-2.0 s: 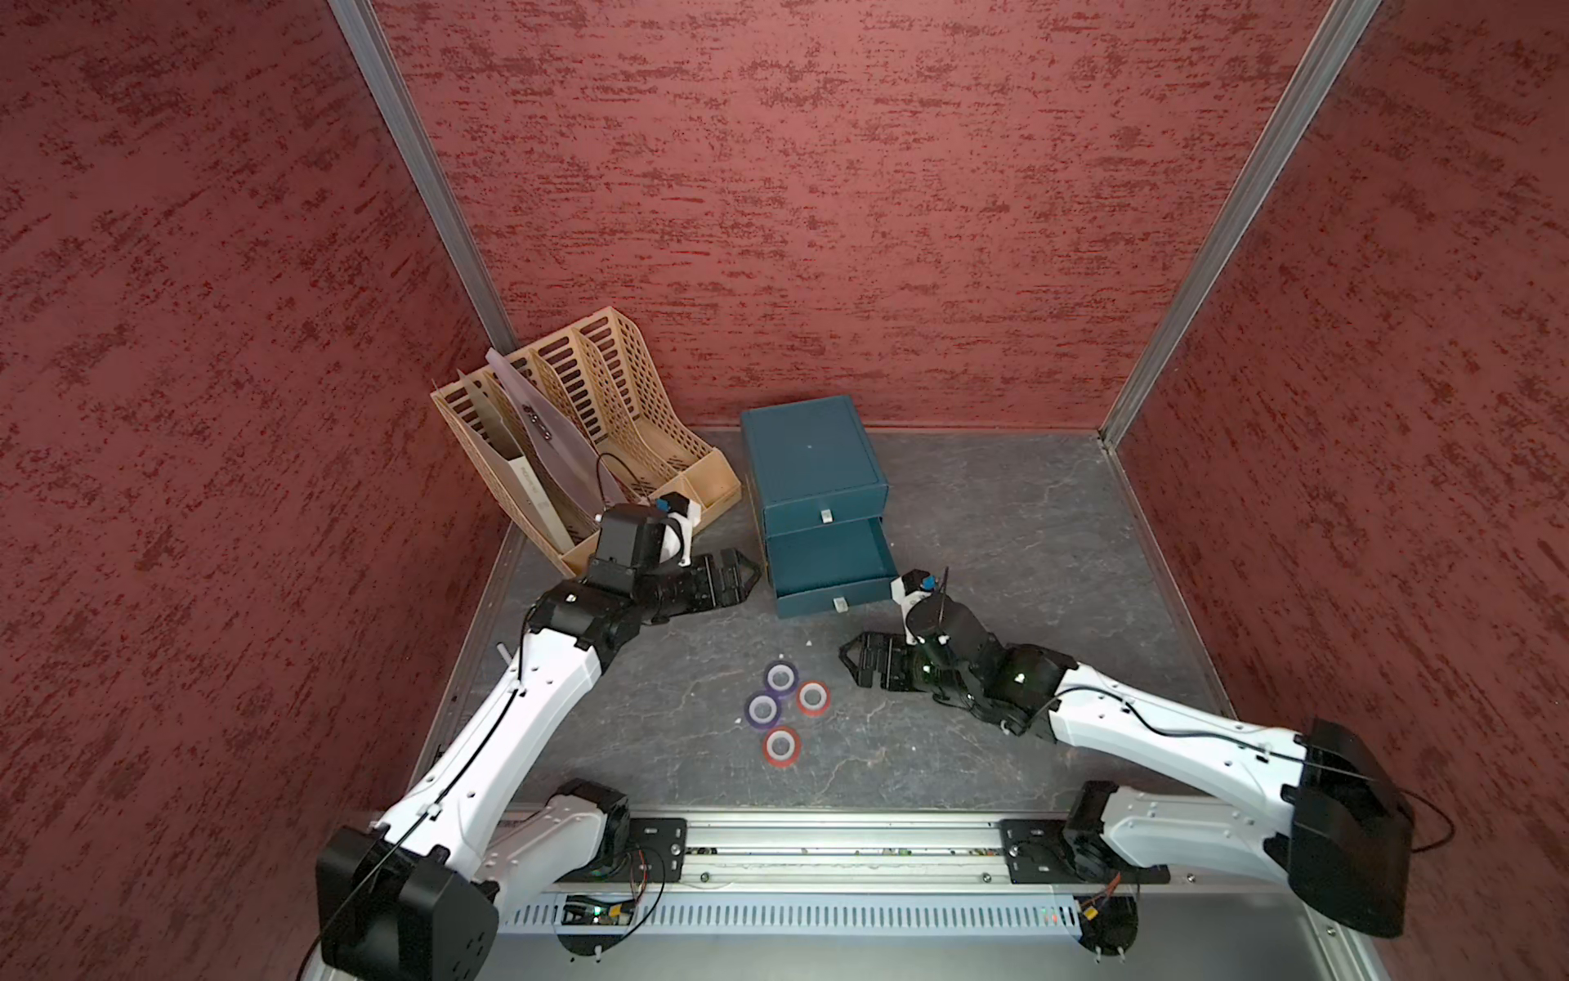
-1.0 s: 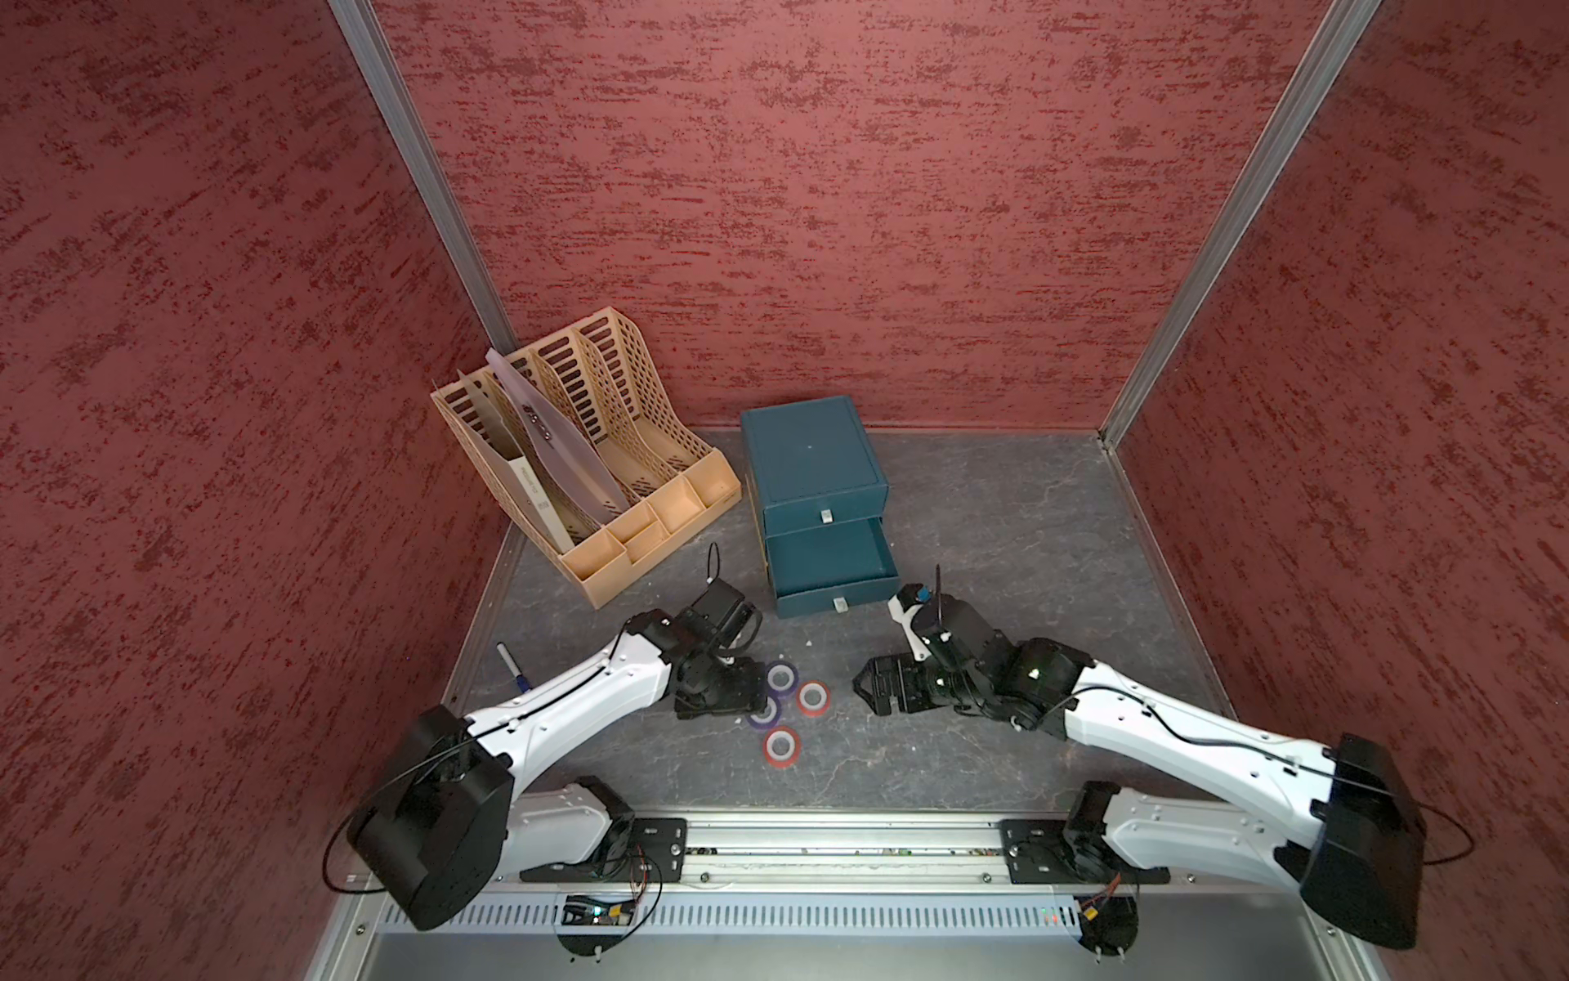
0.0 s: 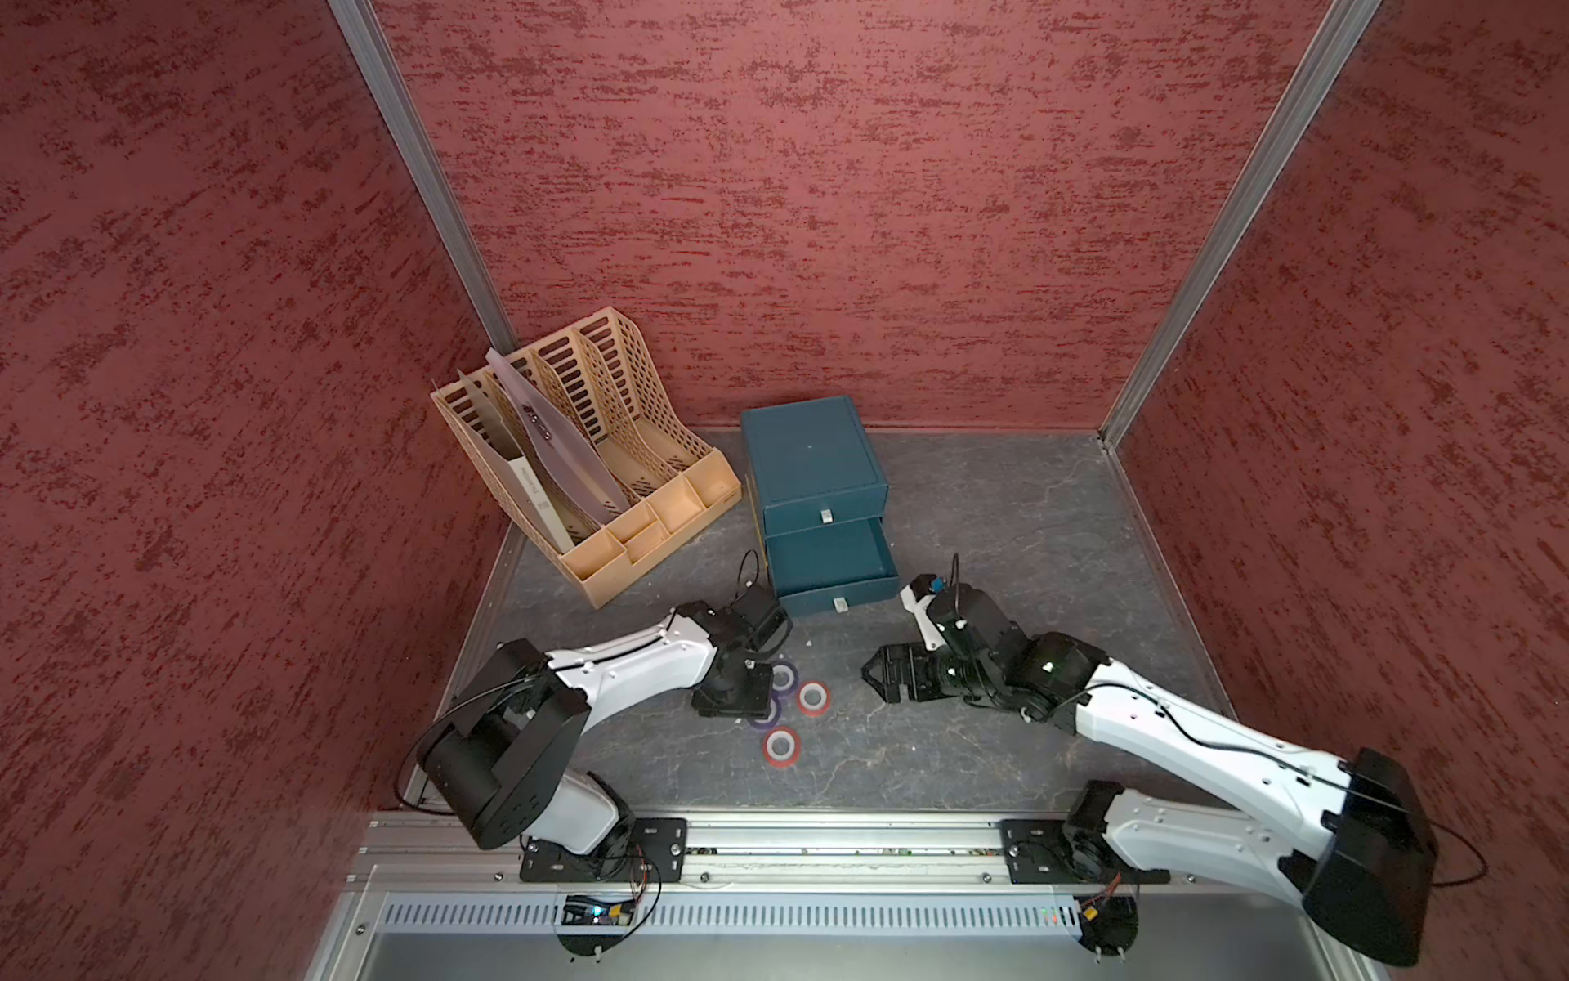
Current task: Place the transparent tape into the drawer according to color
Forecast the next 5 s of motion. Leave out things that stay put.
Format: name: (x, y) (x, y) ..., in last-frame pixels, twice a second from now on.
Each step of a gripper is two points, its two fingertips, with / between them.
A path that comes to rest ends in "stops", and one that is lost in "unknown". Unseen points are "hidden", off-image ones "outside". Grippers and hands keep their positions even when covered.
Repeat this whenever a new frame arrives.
purple tape roll: (762, 709) (754, 709) (753, 701) (764, 662) (789, 589) hidden hidden hidden hidden (799, 584) (799, 584)
robot's left gripper: (731, 711)/(763, 713) (733, 712)/(745, 712) (736, 711)/(745, 711) (742, 657)/(752, 657) (767, 578)/(777, 579) (789, 555)/(799, 557) (778, 548)/(813, 553) (749, 554)/(815, 562) (722, 657)/(786, 663) (724, 692)/(785, 689) (727, 679)/(786, 676)

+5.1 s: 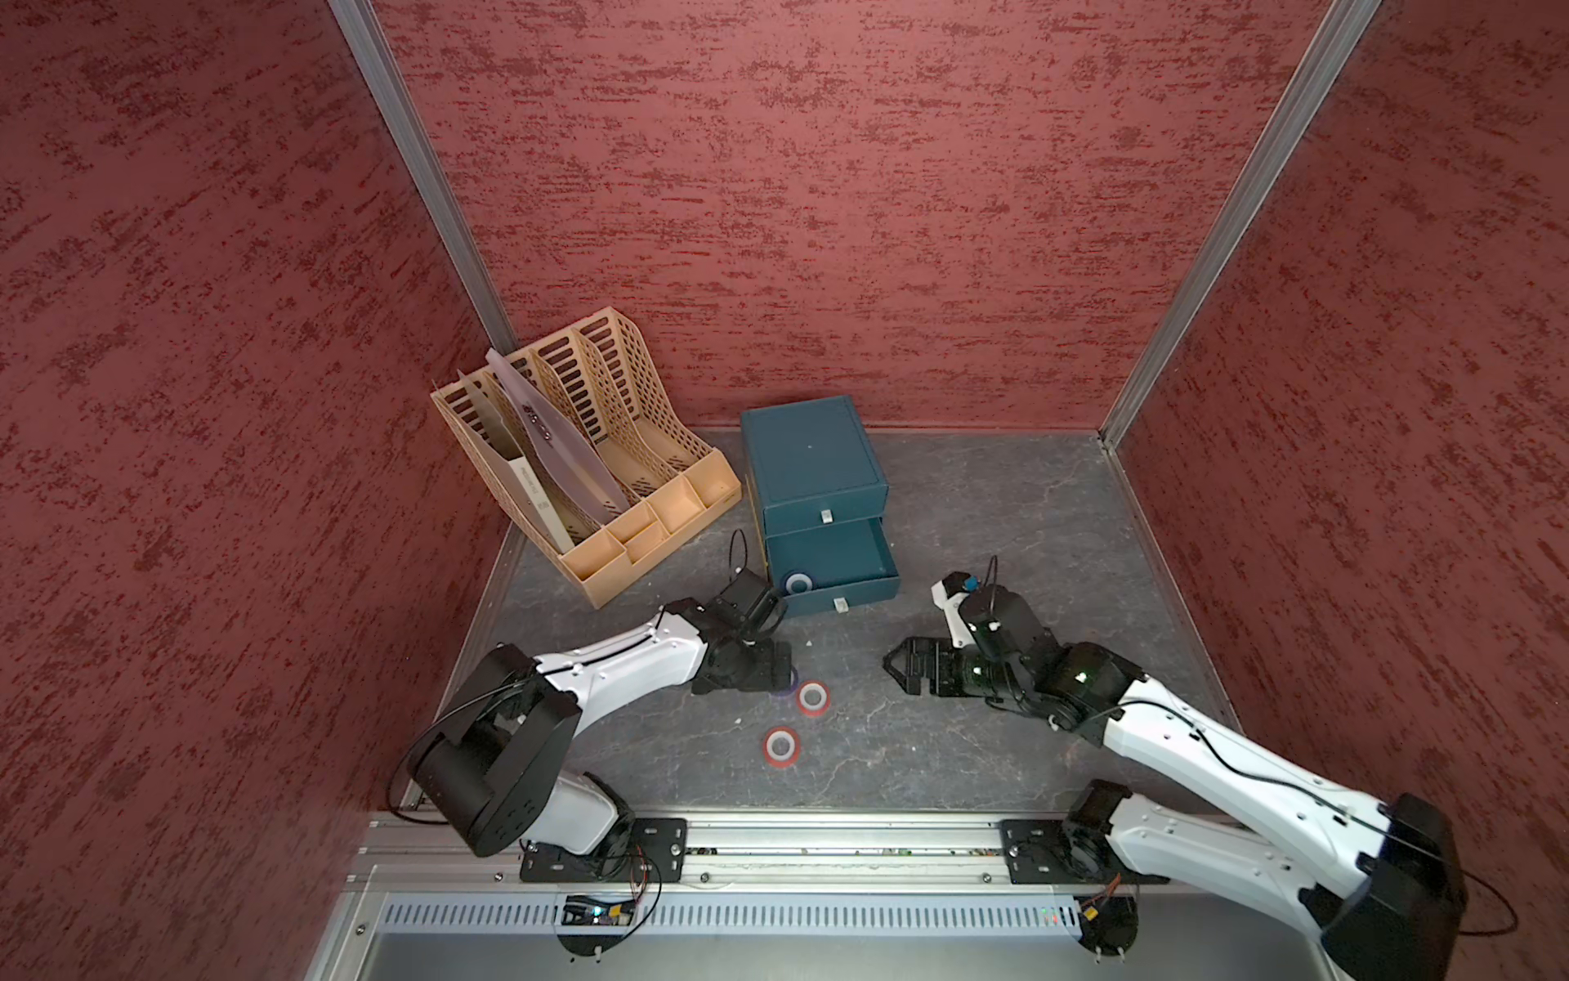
purple tape roll: (780, 677) (777, 679) (773, 682) (770, 682) hidden hidden hidden hidden hidden hidden (846, 567)
robot's left gripper: (726, 680)/(785, 678) (722, 677)/(781, 678) (710, 680)/(765, 685) (733, 681)/(759, 684) (741, 685)/(751, 687) (764, 654)/(774, 656) (813, 581)/(823, 585) (846, 549)/(855, 553) (829, 534)/(868, 554) (815, 508)/(879, 535) (727, 491)/(787, 486)
robot's right gripper: (884, 663)/(937, 665) (886, 662)/(938, 664) (887, 663)/(939, 665) (887, 663)/(940, 666) (888, 662)/(941, 665) (889, 661)/(942, 664) (895, 659)/(947, 663) (901, 658)/(952, 662) (900, 659)/(953, 664) (894, 660)/(948, 664) (867, 642)/(922, 636)

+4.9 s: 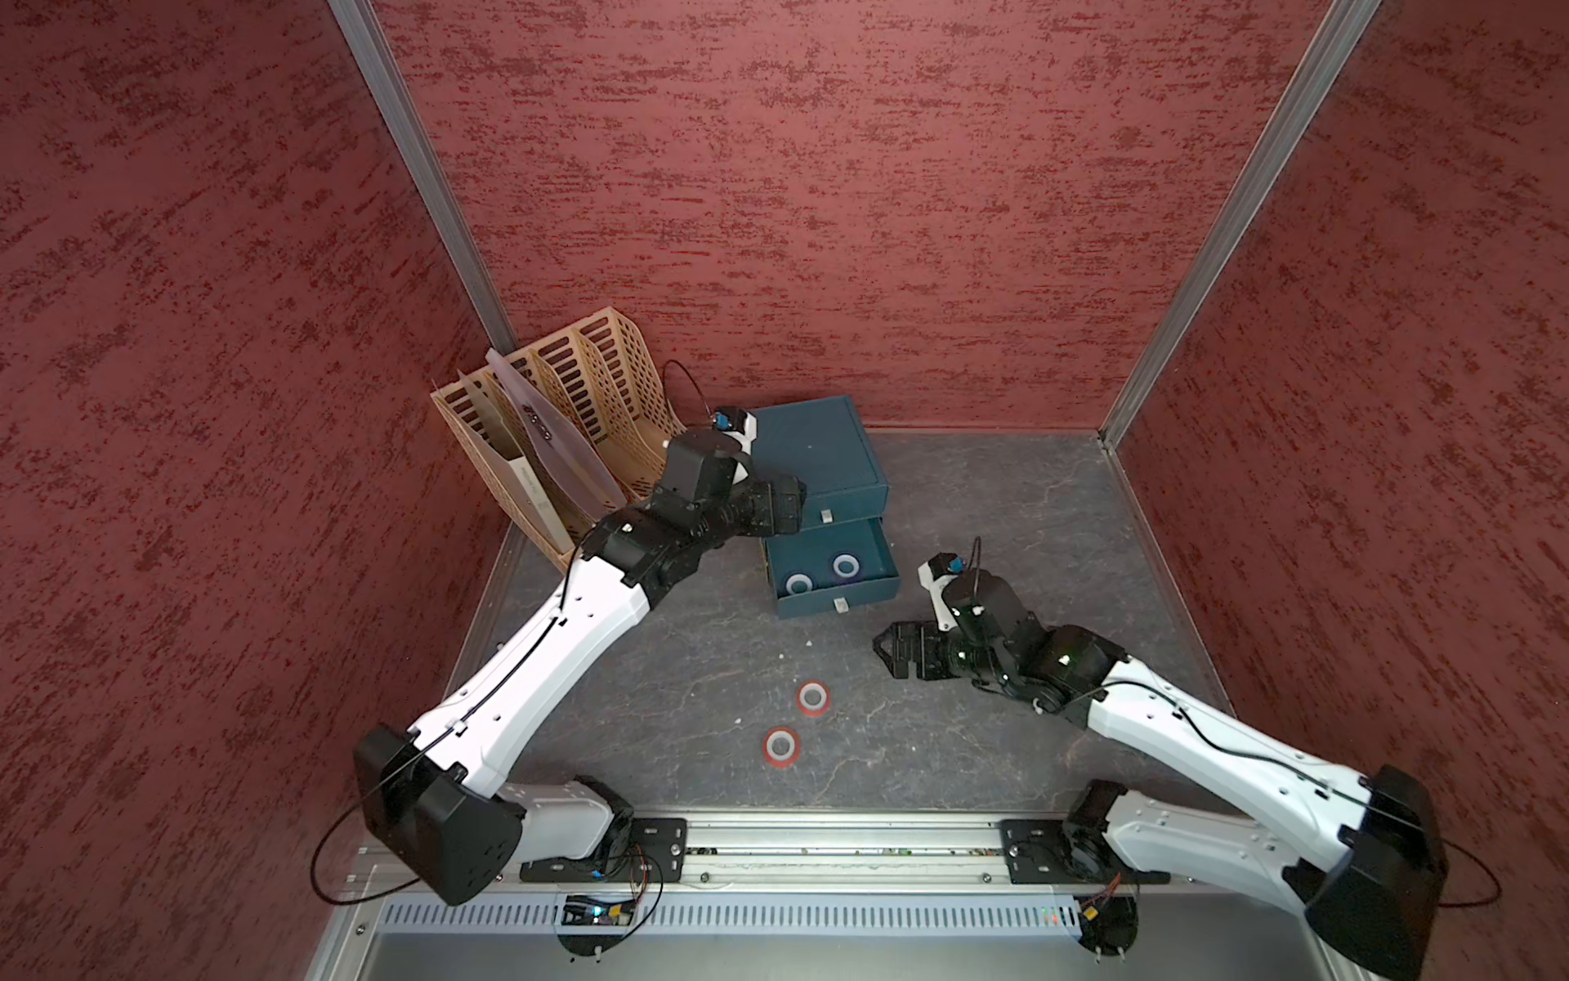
purple tape roll: (799, 584) (799, 584) (799, 584) (799, 584) (799, 584) (799, 581) (792, 567) (787, 547) hidden hidden hidden
teal drawer: (831, 564) (831, 564) (831, 564) (831, 564) (831, 564) (831, 562) (826, 547) (821, 525) stops
robot's left gripper: (741, 488)/(804, 490) (723, 496)/(776, 480) stops
robot's right gripper: (874, 646)/(928, 642) (851, 638)/(906, 628) (842, 632)/(893, 622) (836, 625)/(868, 618) (829, 617)/(854, 612) (826, 602)/(850, 597) (815, 585)/(840, 579) (811, 557)/(836, 552) (808, 538)/(832, 534) (815, 552)/(843, 548) (822, 584)/(847, 590)

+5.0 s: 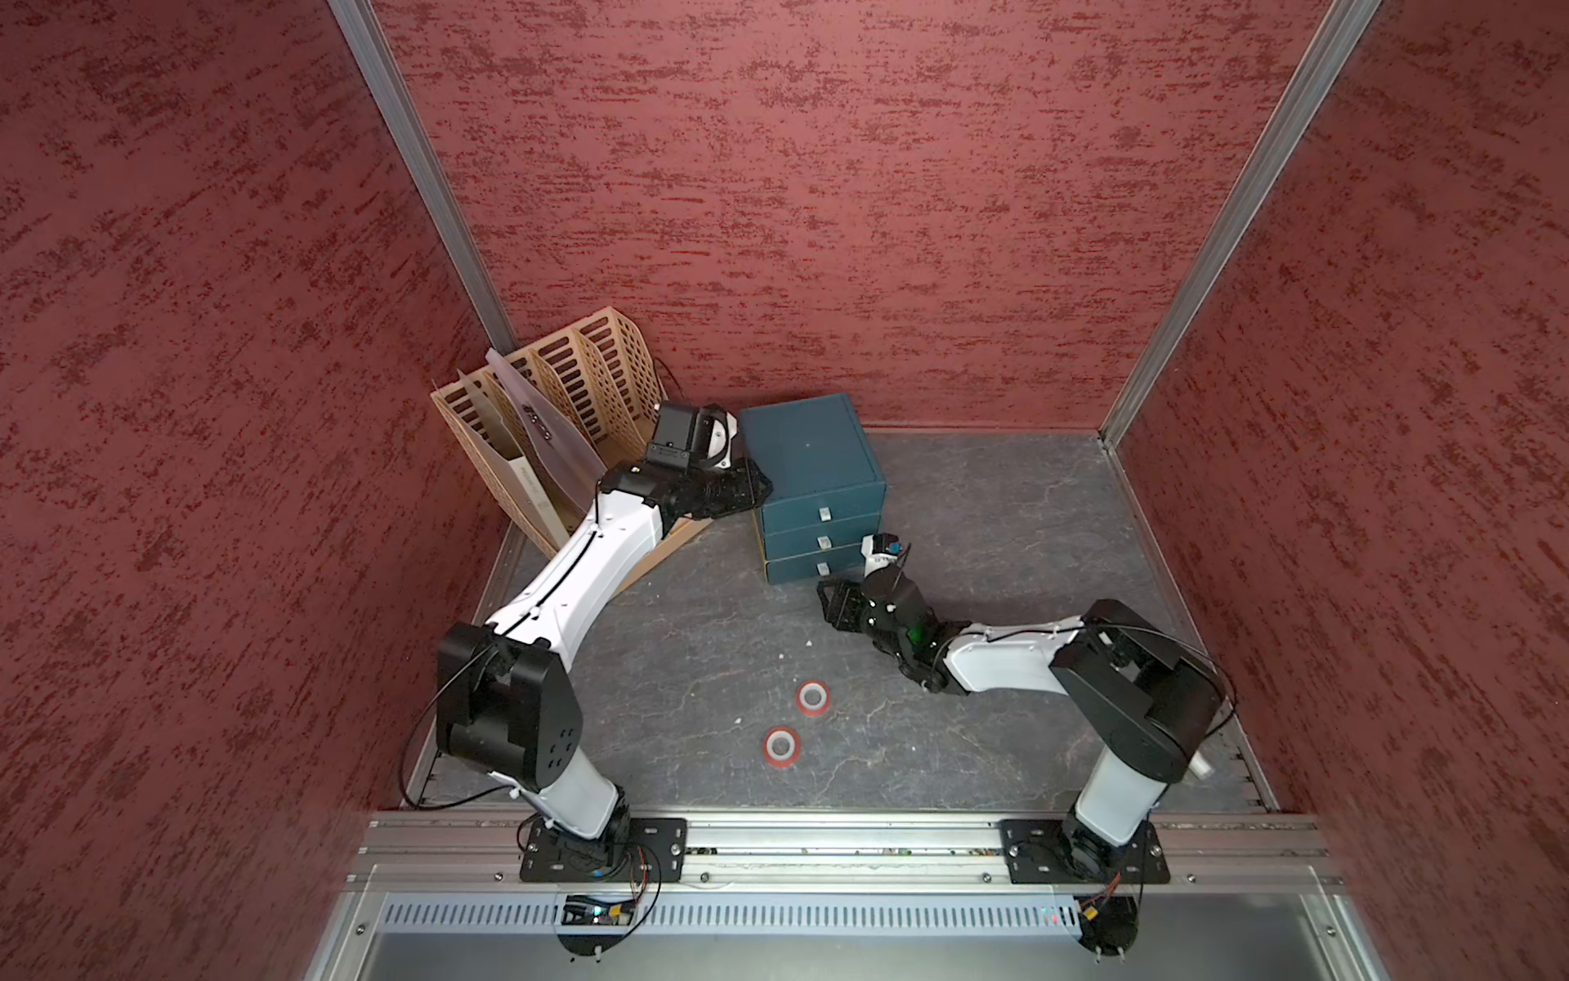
teal drawer: (819, 540) (819, 540) (819, 540) (819, 540) (823, 558) (828, 584) stops
robot's left gripper: (752, 493)/(772, 488) (751, 495)/(771, 489) (750, 495)/(771, 489) (750, 495)/(771, 489) (750, 495)/(771, 489) (752, 496)/(773, 490) (741, 501)/(778, 493) (724, 512)/(776, 501) (709, 567)/(758, 551) (698, 590)/(745, 571) (694, 595)/(741, 575)
robot's right gripper: (821, 584)/(846, 589) (821, 581)/(838, 593) (818, 558)/(829, 569) (825, 564)/(826, 565) (834, 584)/(835, 584) (845, 626)/(846, 627) (842, 618)/(857, 629) (843, 629)/(873, 632) (825, 678)/(859, 667) (812, 702)/(841, 686) (812, 699)/(837, 685)

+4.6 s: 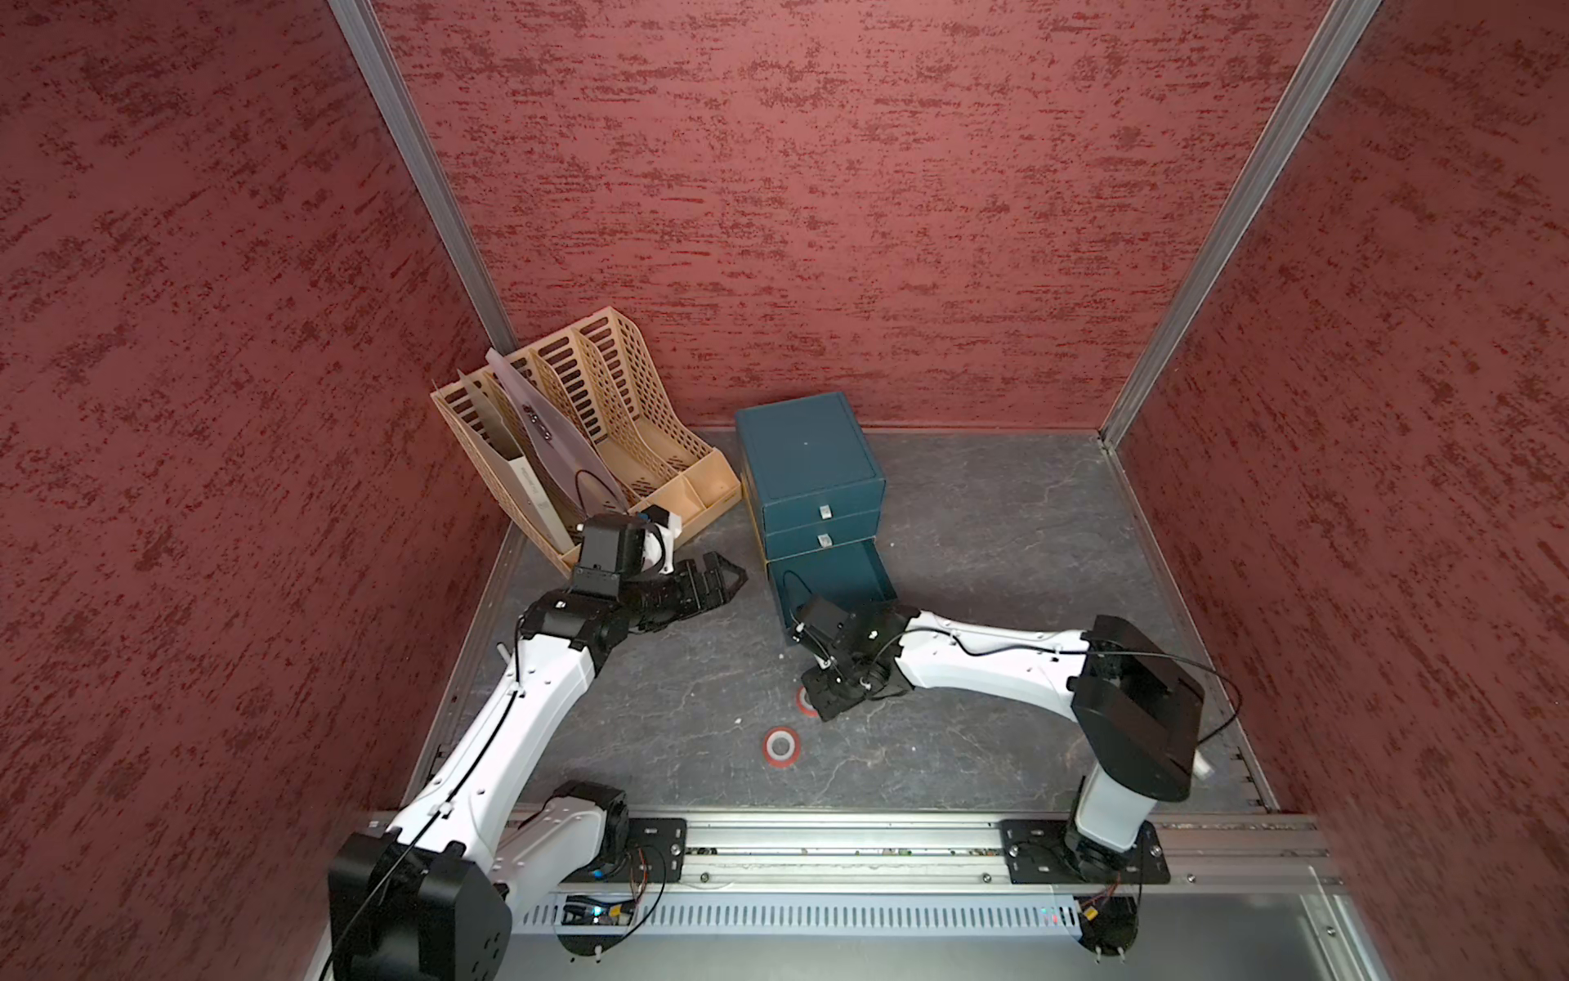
robot's right gripper: (813, 704)/(841, 688) (812, 701)/(837, 687) (814, 700)/(833, 689) (821, 697)/(828, 692) (820, 684)/(827, 680) (833, 647)/(838, 645) (836, 684)/(856, 671) (825, 686)/(846, 672) (830, 692)/(840, 683) (833, 692)/(839, 686) (843, 686)/(849, 681)

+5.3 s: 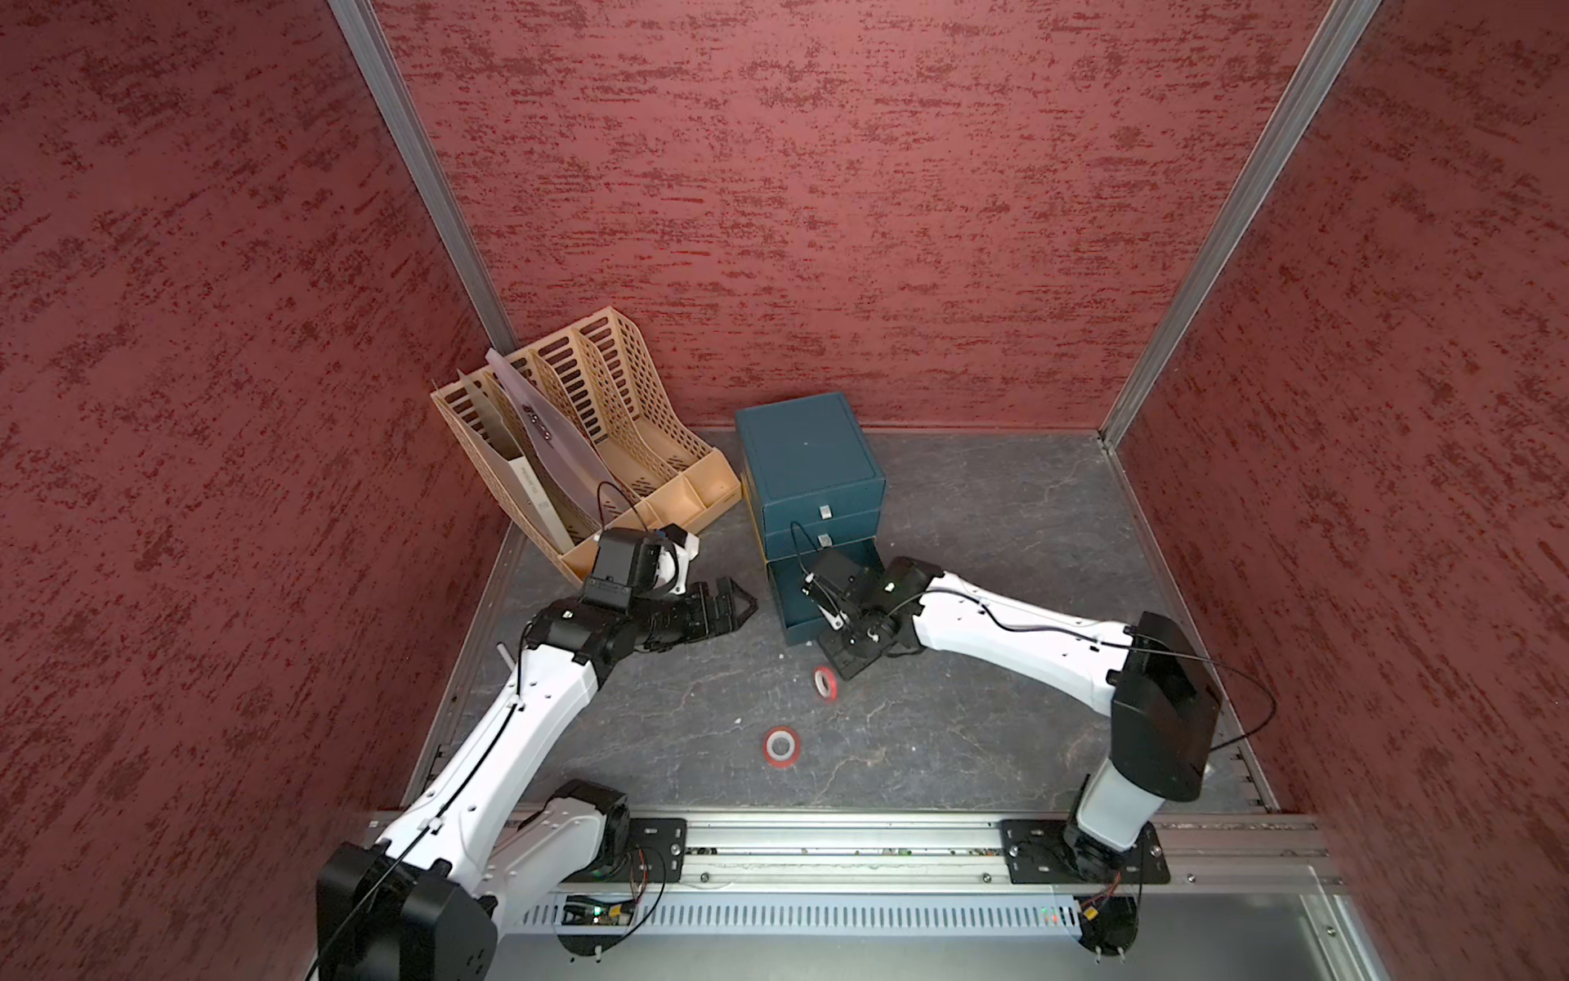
red tape roll: (826, 684) (767, 706) stops
red tape roll: (780, 746) (780, 746) (780, 746) (780, 746) (780, 746) (787, 746) hidden hidden (825, 696) (846, 620) (846, 606)
robot's left gripper: (706, 621)/(756, 606) (704, 643)/(756, 629) (698, 679)/(754, 662) (677, 667)/(729, 639) (673, 660)/(723, 629) (673, 660)/(723, 629) (673, 660)/(723, 630) (675, 661)/(724, 631) (690, 666)/(740, 641) (715, 681)/(770, 665) (727, 700)/(784, 690)
robot's right gripper: (848, 649)/(849, 648) (836, 657)/(857, 642) (813, 709)/(840, 687) (793, 748)/(823, 721) (780, 745)/(808, 720) (800, 742)/(820, 723) (812, 738)/(820, 730) (818, 727)/(825, 720) (837, 680)/(846, 674) (862, 602)/(870, 597) (853, 579)/(865, 573)

